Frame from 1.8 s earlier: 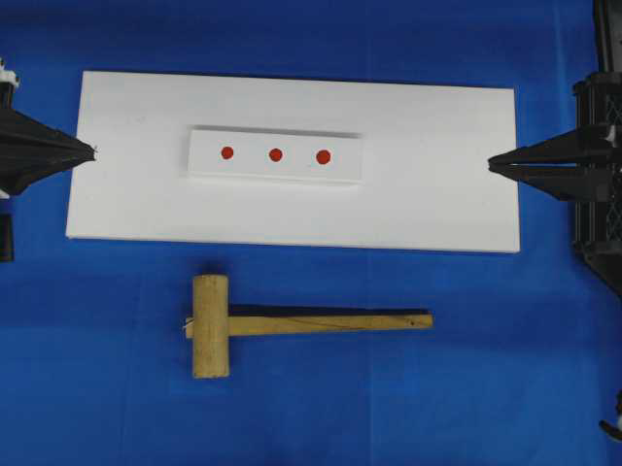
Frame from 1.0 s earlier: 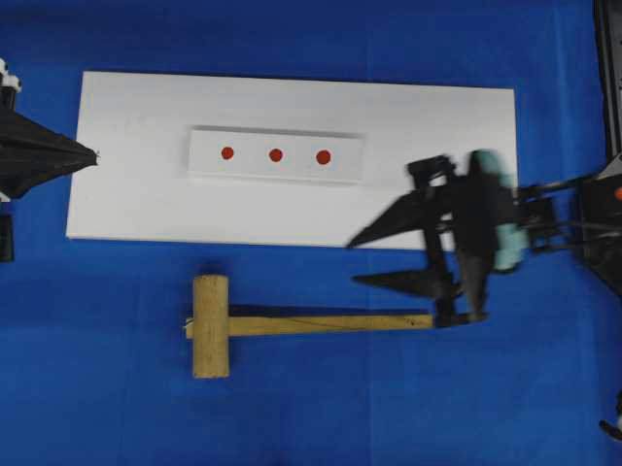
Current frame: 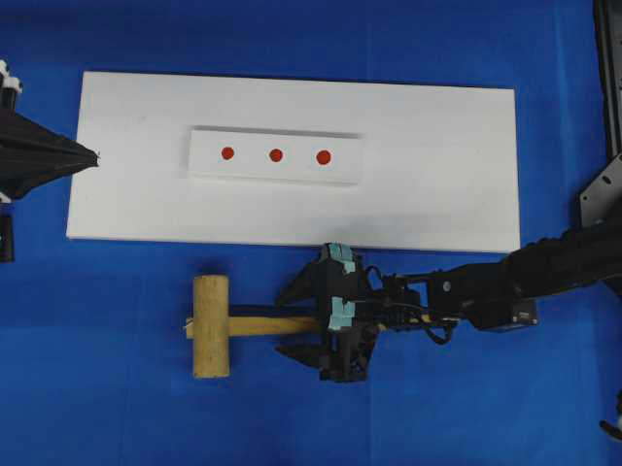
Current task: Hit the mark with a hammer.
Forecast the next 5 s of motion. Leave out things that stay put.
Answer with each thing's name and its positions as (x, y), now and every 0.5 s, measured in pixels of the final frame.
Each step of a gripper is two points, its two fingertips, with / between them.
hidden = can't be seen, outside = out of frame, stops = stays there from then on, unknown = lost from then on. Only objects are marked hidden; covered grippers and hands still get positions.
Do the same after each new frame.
wooden hammer: (308, 325) (308, 321) (309, 283) (310, 245) (310, 195) (302, 152) (290, 140) (285, 135) (283, 133) stops
left gripper: (99, 155)/(99, 164) (99, 155)/(99, 164) (95, 155)/(95, 163) (90, 154)/(90, 163) (87, 153)/(87, 162) (87, 153)/(87, 162) (87, 153)/(87, 162) (92, 139)/(88, 176) (106, 117)/(102, 183) (143, 109)/(144, 172) (186, 116)/(187, 168)
right gripper: (275, 302)/(275, 349) (271, 310)/(271, 332) (268, 272)/(267, 293) (264, 234)/(264, 254) (262, 183)/(261, 204) (254, 141)/(258, 165) (242, 129)/(251, 156) (236, 125)/(246, 152) (233, 123)/(244, 150) stops

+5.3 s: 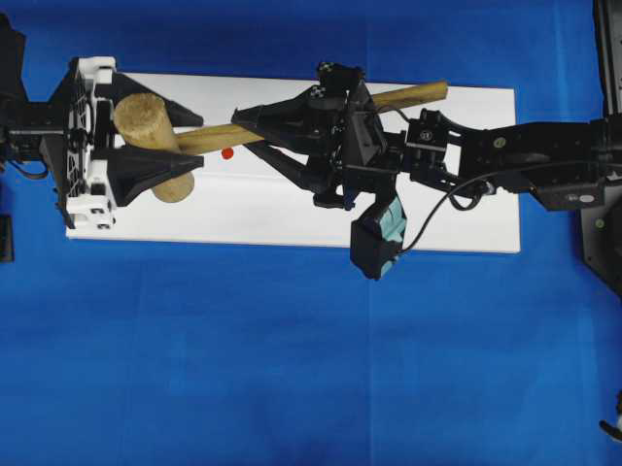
wooden hammer: (281, 128) (279, 130) (277, 133) (276, 138) (270, 140) (266, 140) (266, 137) (283, 138) (305, 140) (315, 133) (319, 115)
left gripper: (203, 121)/(204, 161) (201, 124)/(202, 163) (200, 127)/(200, 167) (196, 134)/(196, 177) (188, 135)/(187, 178) (182, 133)/(181, 180) (182, 123)/(180, 187) (136, 120)/(133, 189) (83, 125)/(79, 193) (67, 131)/(63, 198) (68, 132)/(64, 199)
right gripper: (231, 118)/(244, 145) (228, 118)/(240, 147) (235, 106)/(243, 153) (261, 96)/(264, 153) (270, 115)/(273, 152) (277, 130)/(279, 149) (278, 127)/(278, 144) (295, 130)/(293, 147) (316, 132)/(312, 150) (325, 125)/(320, 143) (331, 108)/(325, 127)

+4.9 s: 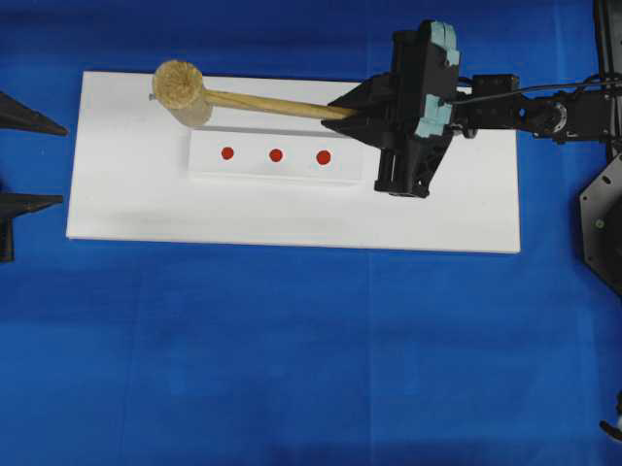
wooden hammer: (317, 111) (324, 126) (332, 140) (370, 122) (372, 161) (394, 163) (416, 164) (429, 165) (433, 146) (393, 143) (315, 158)
right gripper: (328, 104)/(322, 122) (340, 120)/(333, 138) (354, 135)/(345, 153) (390, 120)/(381, 138) (392, 161)/(382, 179) (413, 162)/(403, 179) (435, 162)/(425, 179) (448, 162)/(437, 180) (447, 142)/(435, 160) (400, 137)/(391, 155) (325, 150)/(320, 169)

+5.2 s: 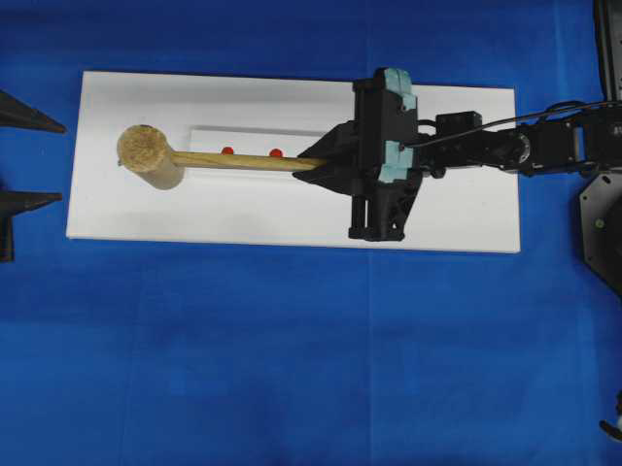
wooden hammer: (285, 164) (283, 164) (283, 164) (281, 169) (282, 167) (279, 160) (276, 153) (272, 145) (271, 152) (272, 166) (273, 175)
left gripper: (66, 129)/(62, 196) (93, 128)/(91, 195) (153, 129)/(156, 195) (192, 130)/(194, 191) (200, 140)/(201, 187) (197, 148)/(199, 181) (191, 155)/(195, 177) (185, 161)/(191, 172) (183, 171)/(190, 178) (184, 183)/(191, 190) (185, 191)/(191, 198)
right gripper: (297, 156)/(293, 175) (295, 156)/(291, 175) (295, 157)/(291, 175) (294, 161)/(290, 180) (294, 159)/(291, 178) (291, 151)/(289, 178) (287, 140)/(285, 181) (282, 129)/(282, 183) (279, 131)/(281, 184) (277, 141)/(282, 184) (275, 153)/(281, 184)

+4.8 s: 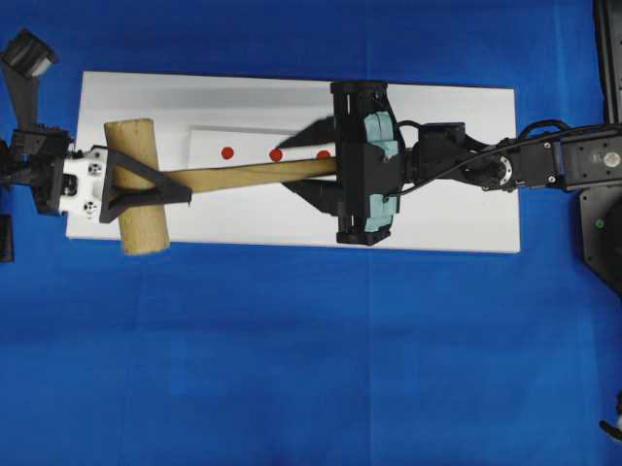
wooden hammer: (273, 174) (273, 176) (275, 178) (285, 180) (295, 178) (297, 177) (297, 227) (301, 302) (301, 316) (304, 327) (298, 331)
left gripper: (185, 189)/(191, 196) (186, 193)/(191, 200) (183, 190)/(189, 197) (140, 168)/(146, 185) (105, 148)/(107, 191) (100, 142)/(97, 201) (99, 129)/(100, 188) stops
right gripper: (276, 147)/(282, 183) (274, 160)/(281, 185) (275, 164)/(282, 188) (286, 167)/(288, 190) (299, 167)/(296, 191) (304, 166)/(298, 191) (306, 216)/(301, 240) (309, 290)/(308, 312) (310, 304)/(311, 326) (320, 313)/(321, 335) (318, 317)/(319, 341)

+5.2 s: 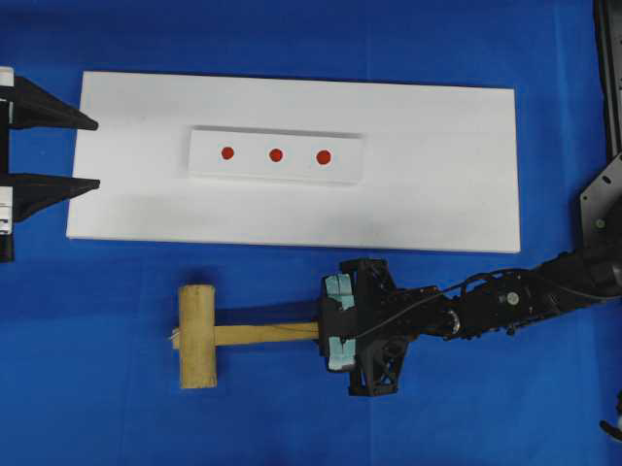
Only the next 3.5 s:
left gripper: (98, 125)/(100, 183) (98, 126)/(100, 183) (98, 126)/(100, 183) (98, 126)/(100, 184) (95, 127)/(97, 185) (83, 125)/(85, 185) (72, 124)/(73, 185) (65, 123)/(66, 185)
right gripper: (317, 318)/(318, 343) (313, 310)/(314, 359) (305, 293)/(308, 346) (307, 225)/(305, 280) (329, 132)/(322, 186) (395, 130)/(389, 186) (462, 128)/(456, 186) (500, 126)/(494, 185)

